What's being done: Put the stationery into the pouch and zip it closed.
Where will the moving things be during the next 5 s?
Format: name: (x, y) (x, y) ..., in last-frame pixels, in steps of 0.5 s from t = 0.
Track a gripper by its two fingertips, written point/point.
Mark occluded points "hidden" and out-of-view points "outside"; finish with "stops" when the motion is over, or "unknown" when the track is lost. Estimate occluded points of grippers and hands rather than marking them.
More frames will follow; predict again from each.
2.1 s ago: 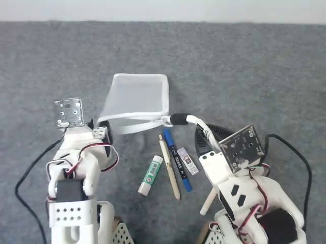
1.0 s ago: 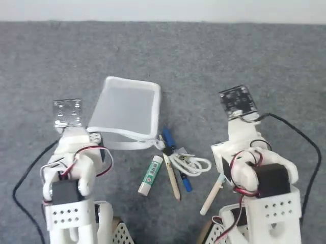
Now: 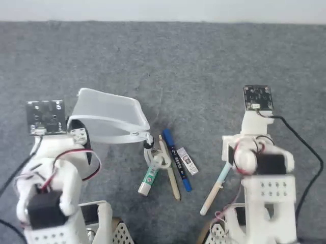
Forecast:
white mesh zipper pouch: (110, 116) (115, 108) (112, 101) (107, 102) stops
pastel blue and peach pen: (219, 183) (219, 183) (219, 183) (219, 183) (219, 183) (220, 183) (223, 171) (229, 160) (229, 154) (198, 131) (152, 105)
left gripper: (69, 120)/(72, 119) (73, 104)/(76, 103) (72, 99)/(75, 98) (68, 101)/(71, 100) stops
right gripper: (227, 148)/(254, 147) (222, 152)/(246, 151) (220, 158)/(243, 161) (220, 159)/(243, 162) (222, 162)/(238, 165) (224, 165)/(232, 168) (224, 153)/(233, 155) (227, 142)/(236, 143) (224, 134)/(234, 132) (185, 112)/(197, 105) (133, 88)/(145, 79)

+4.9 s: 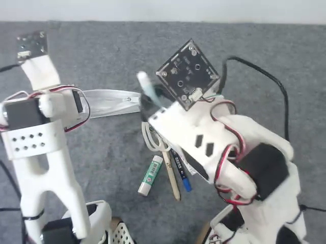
pastel blue and peach pen: (162, 112) (114, 79) (99, 68) (87, 68) (91, 65) (105, 59) (112, 63) (120, 68) (104, 75) (106, 93) (108, 103)
right gripper: (143, 95)/(155, 86) (94, 62)/(106, 51) (79, 52)/(91, 43) (65, 53)/(76, 44) (70, 49)/(82, 40) (87, 43)/(99, 36) (96, 48)/(109, 42) (107, 57)/(123, 49) (89, 67)/(103, 57) (94, 86)/(105, 78) (99, 97)/(109, 89)

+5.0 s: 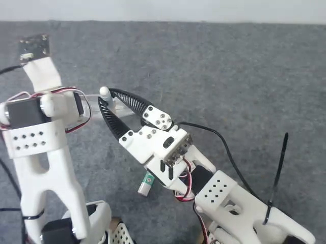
white mesh zipper pouch: (107, 107) (98, 107) (90, 106) (83, 105) (83, 105) (83, 105) (83, 105) (83, 105) (87, 104) stops
pastel blue and peach pen: (108, 103) (104, 107) (96, 107) (89, 107) (89, 107) (89, 107) (89, 107) (89, 107) (93, 106) stops
small white eraser: (188, 161) hidden hidden (188, 161) (188, 161) (185, 163) (183, 160) (176, 151) (155, 135) (124, 115) (98, 99)
left gripper: (69, 105)/(72, 104) (61, 107)/(64, 106) (54, 109)/(57, 108) (48, 110)/(51, 109) (48, 110)/(51, 109) (48, 110)/(51, 109) (48, 110)/(51, 109) (48, 110)/(51, 109) (53, 108)/(56, 107) stops
right gripper: (99, 97)/(109, 89) (118, 97)/(136, 77) (144, 123)/(162, 109) (166, 145)/(184, 136) (173, 152)/(188, 145) (176, 156)/(185, 151) (174, 152)/(182, 148) (167, 143)/(175, 139) (144, 132)/(154, 125) (111, 111)/(122, 102) (87, 98)/(98, 86)

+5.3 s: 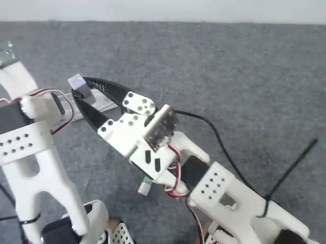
small white eraser: (83, 89) (81, 98) (86, 108) (84, 111) stops
right gripper: (72, 89)/(83, 77) (71, 98)/(81, 87) (78, 104)/(98, 82) (85, 105)/(100, 86) (99, 120)/(114, 101) (120, 129)/(136, 113) (143, 137)/(159, 125) (162, 142)/(178, 134) (160, 140)/(176, 133) (160, 139)/(175, 132) (161, 139)/(173, 134)

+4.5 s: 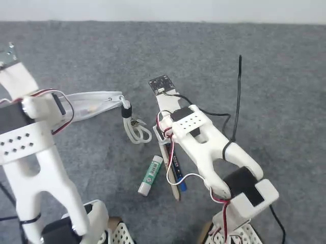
blue and black marker: (174, 160) (173, 159) (178, 161) (182, 162) (169, 154) (139, 134) (117, 120) (98, 107) (83, 99) (83, 104) (86, 108)
right gripper: (160, 139)/(175, 132) (161, 139)/(173, 134) (166, 140)/(173, 137) (169, 136)/(177, 133) (155, 131)/(165, 125) (121, 116)/(132, 109) (101, 105)/(113, 98) (86, 95)/(97, 88) (74, 90)/(85, 83) (75, 98)/(88, 88) (77, 103)/(93, 86)

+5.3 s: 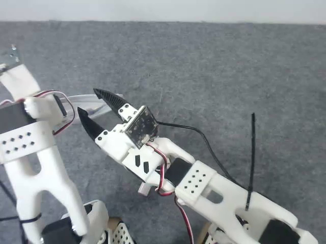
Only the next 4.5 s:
white mesh zipper pouch: (89, 108) (89, 108) (89, 108) (89, 108) (84, 108) (80, 109) stops
pastel blue and peach pen: (95, 109) (95, 109) (95, 109) (95, 109) (91, 110) (88, 110) stops
beige wooden pen: hidden hidden (170, 167) (170, 167) (170, 167) (170, 167) (170, 169) (173, 165) (167, 154) (145, 142)
left gripper: (55, 110)/(58, 109) (55, 110)/(58, 109) (55, 110)/(58, 109) (55, 110)/(58, 109) (50, 112)/(53, 111) (47, 113)/(50, 112) stops
right gripper: (78, 107)/(94, 88) (89, 113)/(106, 95) (127, 130)/(145, 114) (140, 142)/(156, 128) (148, 146)/(164, 136) (157, 149)/(172, 142) (159, 149)/(167, 145) (159, 144)/(165, 141) (154, 132)/(161, 128) (133, 120)/(142, 114)

